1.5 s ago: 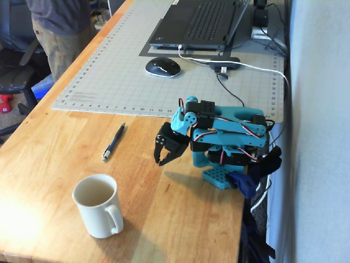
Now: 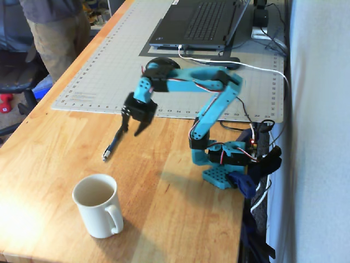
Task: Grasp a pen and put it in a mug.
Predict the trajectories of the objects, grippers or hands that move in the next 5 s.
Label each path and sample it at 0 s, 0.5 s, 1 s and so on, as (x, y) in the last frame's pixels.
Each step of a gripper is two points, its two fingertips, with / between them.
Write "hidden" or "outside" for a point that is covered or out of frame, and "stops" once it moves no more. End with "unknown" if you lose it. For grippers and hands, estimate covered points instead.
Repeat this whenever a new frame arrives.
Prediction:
blue and black pen: (114, 142) (114, 142) (114, 142) (114, 142) (114, 142) (114, 142) (114, 142) (114, 142) (103, 132) (89, 119) (74, 114)
gripper: (133, 137)/(126, 134) (119, 123)/(112, 122) (110, 125)/(103, 124) (118, 129)/(106, 128) (121, 131)/(108, 128) (122, 132)/(110, 129) (125, 137)/(113, 135) (126, 139)/(114, 136) (126, 138)/(122, 138) (102, 113)/(98, 111) (71, 104)/(67, 104)

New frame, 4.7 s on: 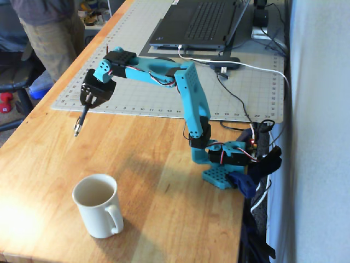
blue and black pen: (84, 115) (68, 114) (66, 137) (77, 165) (81, 174) (78, 176) (84, 185) (94, 203) (93, 203) (91, 200) (91, 200)
gripper: (89, 108)/(84, 106) (57, 101)/(55, 104) (53, 142)/(54, 146) (63, 161)/(66, 165) (73, 183)/(77, 187) (67, 177)/(70, 181) (78, 173)/(83, 181) (91, 143)/(95, 154) (113, 124)/(106, 124) (130, 130)/(130, 129) (155, 151)/(154, 151)

